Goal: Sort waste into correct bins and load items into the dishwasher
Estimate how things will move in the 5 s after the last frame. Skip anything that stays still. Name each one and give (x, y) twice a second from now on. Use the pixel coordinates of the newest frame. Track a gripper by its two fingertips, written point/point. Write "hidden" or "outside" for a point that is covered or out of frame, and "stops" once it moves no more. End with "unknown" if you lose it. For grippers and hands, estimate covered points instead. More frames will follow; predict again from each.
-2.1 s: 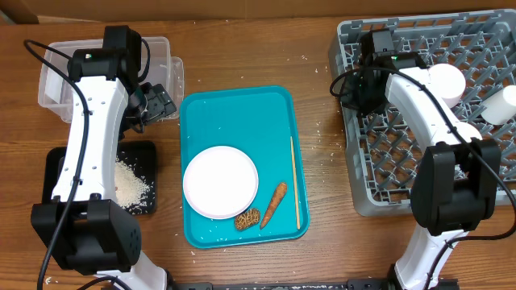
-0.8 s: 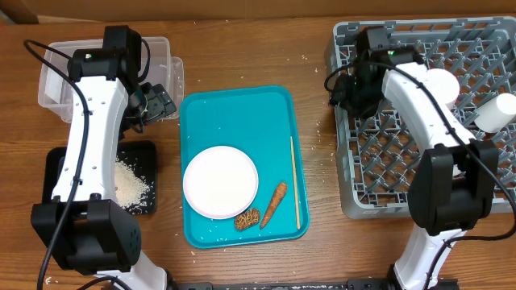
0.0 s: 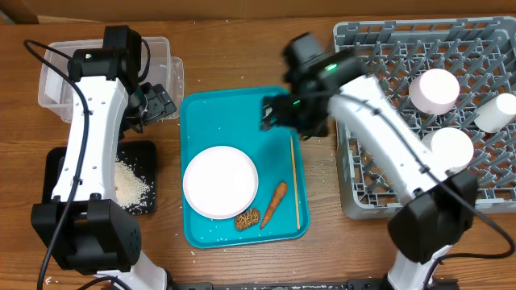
pale pink plate: (220, 182) (220, 182) (220, 182) (220, 182) (216, 184) (218, 179) (253, 141) (328, 70) (393, 41) (392, 46) (391, 48)
robot's right gripper: (257, 132)/(296, 134) (237, 146)/(268, 143) (240, 163)/(260, 160) (243, 174)/(257, 172) (244, 173)/(254, 172) (249, 172)/(249, 172) (277, 139)/(277, 139) (374, 78)/(375, 78) (433, 53)/(433, 53) (431, 59)/(431, 59) (429, 56)/(429, 56)

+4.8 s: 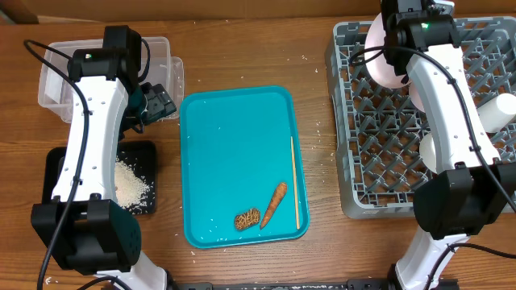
pale pink plate: (392, 48) (389, 50) (384, 56) stops
robot's right gripper: (428, 59)/(429, 59) (426, 59)/(426, 59) (402, 60)/(418, 62) (353, 66)/(392, 72) (277, 118)/(318, 124) (249, 170)/(289, 178) (257, 199)/(294, 211) (249, 207)/(285, 221) (253, 196)/(281, 210) (257, 194)/(284, 210) (263, 202)/(281, 212)

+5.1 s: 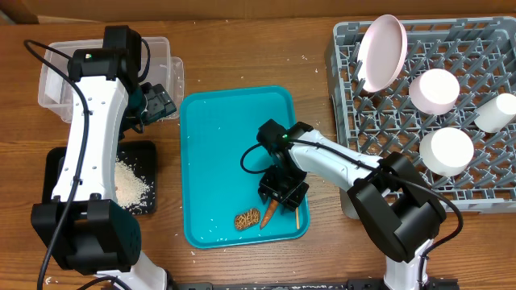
robot's right gripper: (267, 205)/(284, 214) (271, 202)/(286, 209) (271, 203)/(286, 210) (267, 205)/(281, 211) (264, 205)/(281, 213) (279, 192)/(297, 198) (275, 149)/(299, 148) (287, 160)/(300, 160) (285, 174)/(299, 173) (283, 176)/(298, 175) (285, 181)/(299, 181)

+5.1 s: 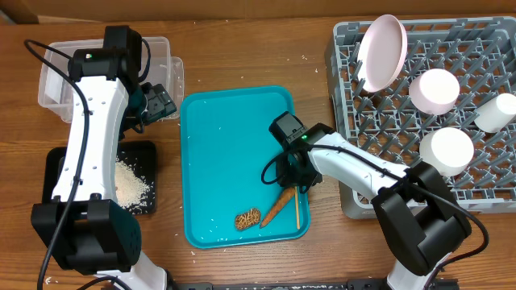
wooden chopstick: (295, 183) (293, 183) (294, 175) (315, 137) (355, 88) (369, 65) (362, 71) (355, 87) hidden hidden hidden
robot's right gripper: (285, 182)/(298, 181) (293, 182)/(294, 182) (295, 180)/(295, 180) (311, 137)/(311, 137) (367, 81)/(367, 81) (367, 66)/(367, 66) (365, 65)/(366, 65) (356, 75)/(367, 74) (367, 85)/(384, 88) (395, 124)/(441, 140) (480, 130)/outside

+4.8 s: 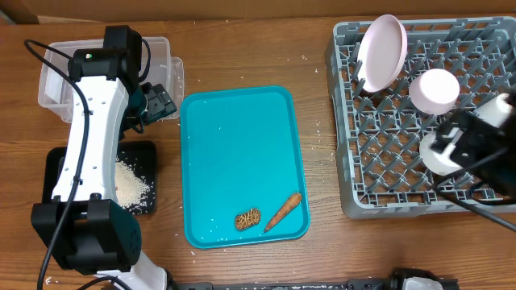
robot's left gripper: (126, 136)/(164, 115) (126, 136)/(164, 115) (126, 136)/(164, 115) (159, 129)/(193, 104) (219, 136)/(260, 134) (247, 139)/(283, 157) (255, 170)/(283, 195) (267, 177)/(291, 206) (268, 173)/(289, 204) (266, 188)/(287, 219) (271, 180)/(292, 210)
robot's right gripper: (442, 129)/(493, 157) (514, 136)/outside (509, 129)/outside stops

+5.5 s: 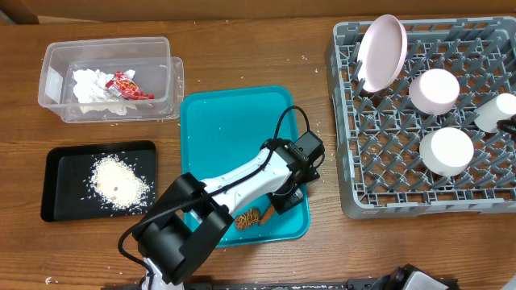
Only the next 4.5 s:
orange carrot: (277, 204) (262, 196) (263, 196) (264, 197) (255, 198) (250, 197) (241, 171) (231, 139) (172, 125) (129, 131)
brown textured food scrap: (248, 219) (243, 220) (243, 220) (243, 220) (238, 221) (232, 222) stops
robot's left gripper: (272, 186)/(285, 206) (256, 177)/(268, 190) (249, 188)/(271, 201) (250, 193)/(275, 203) (245, 192)/(262, 197) (244, 198)/(253, 200) (238, 183)/(245, 184) (228, 139)/(234, 139) (169, 127)/(175, 125) (119, 138)/(126, 133)

